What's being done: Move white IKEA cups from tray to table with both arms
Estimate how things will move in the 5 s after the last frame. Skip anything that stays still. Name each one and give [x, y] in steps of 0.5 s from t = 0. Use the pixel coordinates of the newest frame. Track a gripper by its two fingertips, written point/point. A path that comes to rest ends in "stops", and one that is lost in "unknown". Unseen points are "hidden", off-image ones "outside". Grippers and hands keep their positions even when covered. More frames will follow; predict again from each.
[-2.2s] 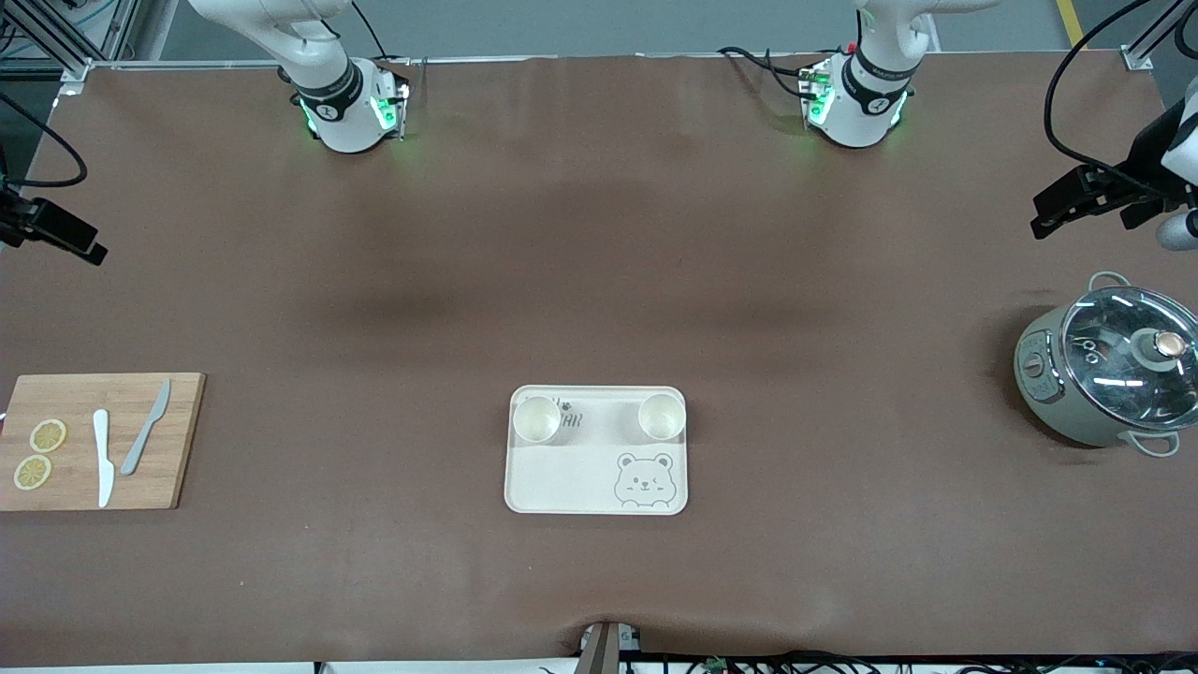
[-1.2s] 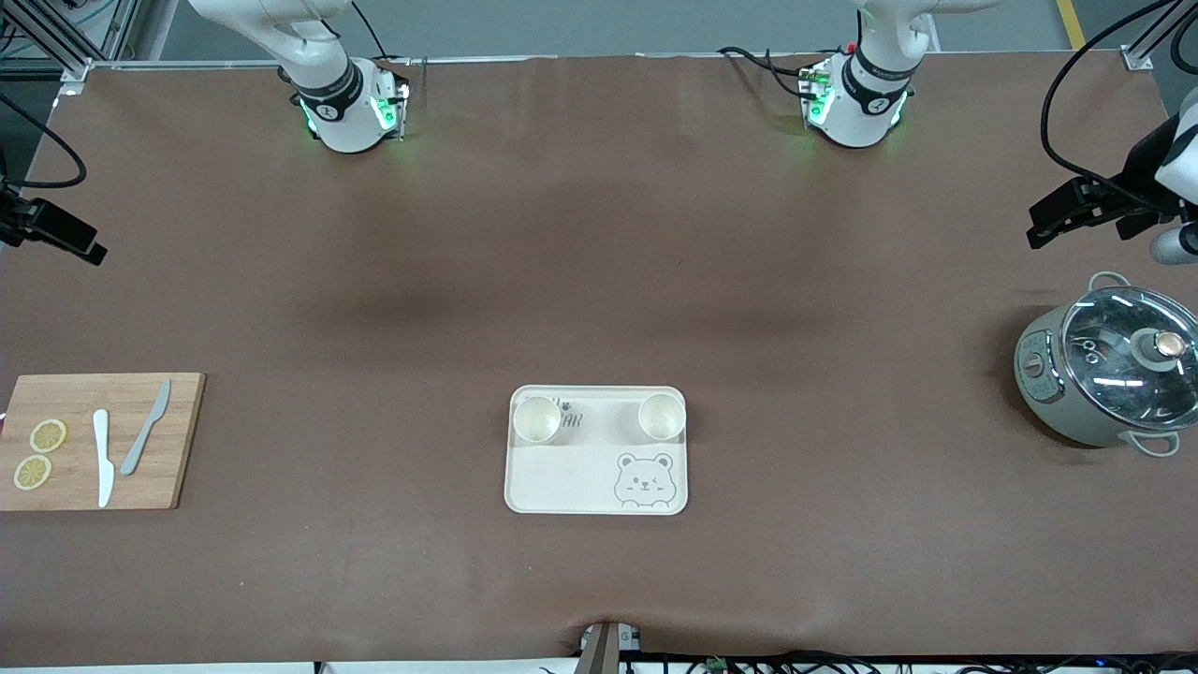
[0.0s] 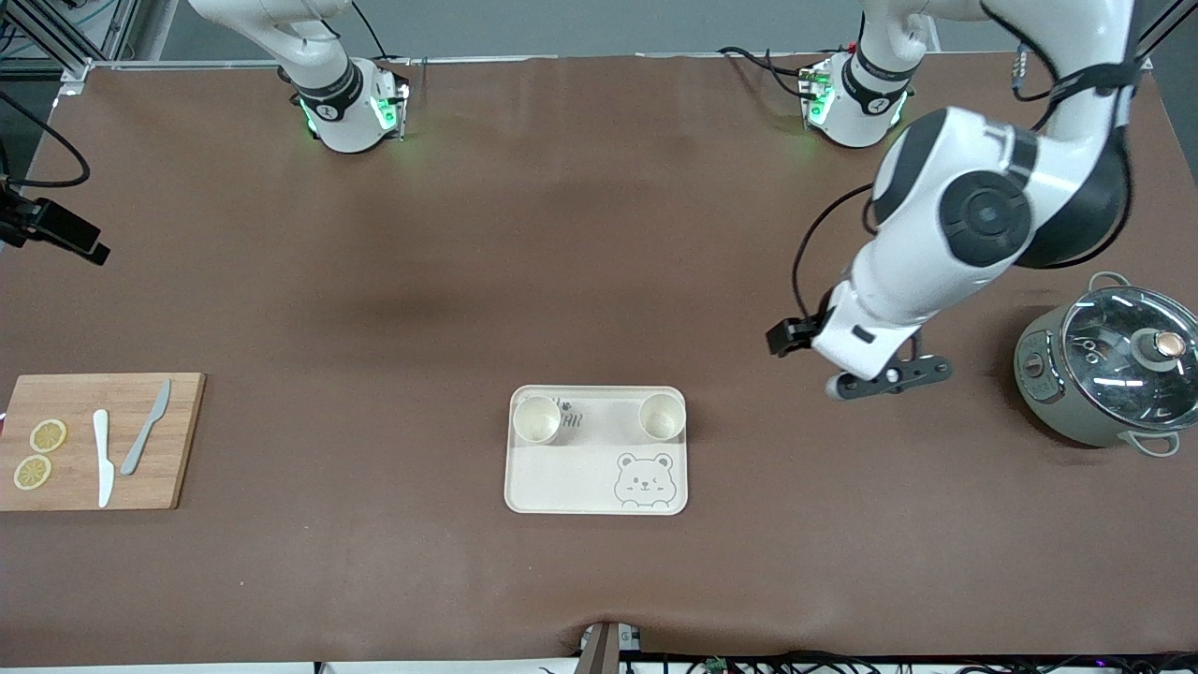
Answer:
white cup: [661, 416] [661, 416] [661, 416] [661, 416] [661, 416] [664, 417] [670, 420] [669, 423] [675, 432] [693, 444] [738, 442]
robot's left gripper: [781, 351]/[843, 339] [692, 373]/[748, 357] [653, 379]/[704, 364] [657, 392]/[701, 377] [658, 408]/[696, 395] [667, 419]/[695, 408] [683, 419]/[685, 418] [683, 421]/[685, 420] [689, 431]/[691, 430] [708, 442]/[710, 442] [756, 441]/[758, 440]
robot's right gripper: [27, 240]/[102, 257] [28, 240]/[102, 257] [27, 240]/[101, 257] [25, 240]/[99, 257] [36, 253]/[108, 271] [54, 282]/[124, 300] [60, 314]/[131, 331] [98, 337]/[173, 349] [183, 371]/[246, 381] [302, 378]/[352, 401] [407, 386]/[452, 413]

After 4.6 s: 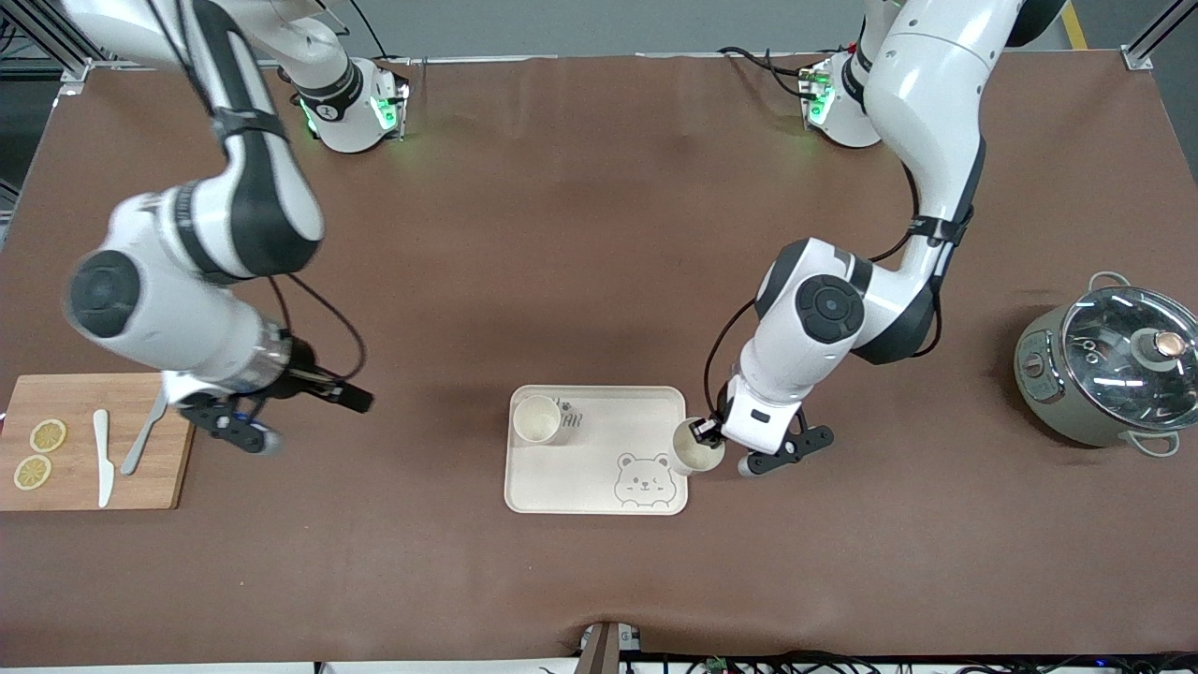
white cup: [694, 446] [743, 442] [784, 419] [824, 395] [850, 384] [867, 380] [877, 376] [879, 372] stops
white cup: [537, 417] [537, 417] [537, 417] [537, 417] [521, 423] [494, 431] [448, 423] [378, 394] [309, 366] [275, 343] [283, 329]
robot's left gripper: [712, 443]/[714, 443] [762, 439]/[764, 438] [814, 411]/[816, 410] [849, 387]/[851, 386] [874, 378]/[876, 377] [883, 378]/[885, 377] [901, 374]/[902, 374] [898, 369]/[899, 368] [894, 371]/[911, 364] [903, 380]/[949, 362] [931, 378]/[982, 358]
robot's right gripper: [319, 380]/[369, 403] [412, 386]/[457, 415] [464, 393]/[507, 419] [491, 394]/[521, 414] [522, 401]/[534, 410] [516, 408]/[517, 409] [437, 421]/[438, 421] [368, 389]/[369, 390] [287, 355]/[288, 356] [245, 337]/[246, 338] [261, 323]/[262, 324]

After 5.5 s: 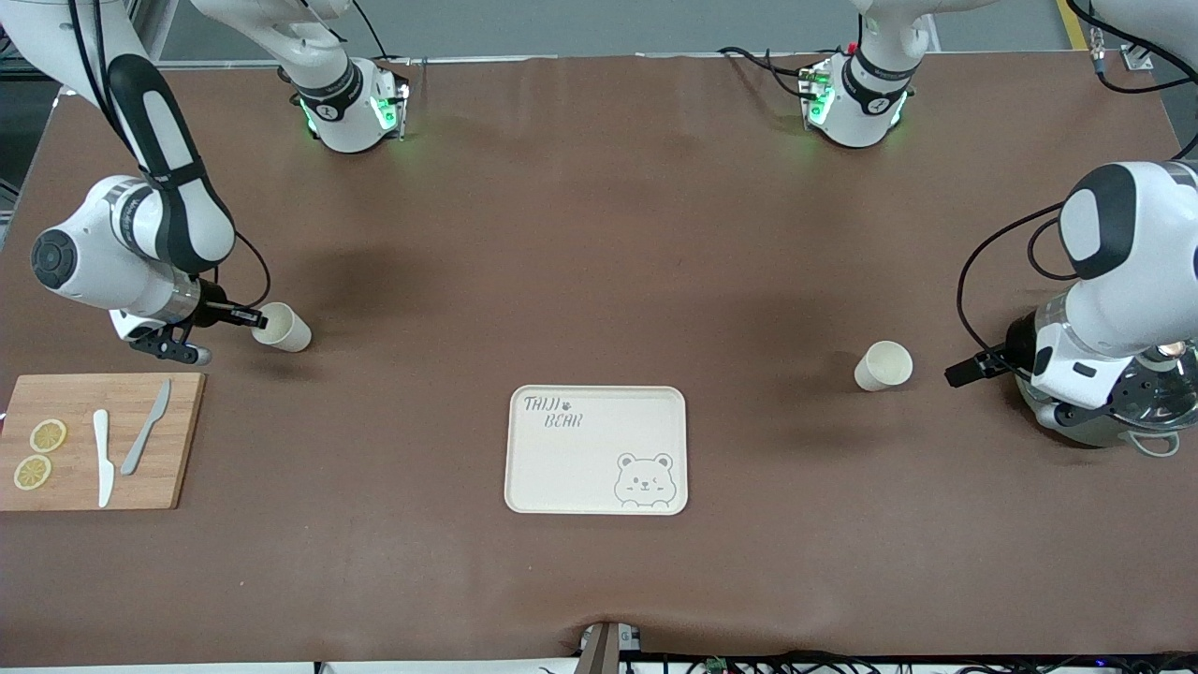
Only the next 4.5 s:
robot's left gripper: [952, 380]/[1005, 359] [996, 363]/[1057, 340] [1024, 334]/[1095, 317] [1039, 313]/[1114, 296] [1049, 284]/[1127, 267] [1043, 261]/[1125, 248] [1028, 245]/[1109, 234] stops
robot's right gripper: [258, 321]/[262, 322] [215, 326]/[249, 334] [102, 360]/[157, 368] [30, 327]/[96, 333] [1, 258]/[66, 264] [2, 240]/[84, 244] [2, 229]/[84, 233] outside/[81, 232] [5, 225]/[86, 228] [16, 220]/[98, 221]

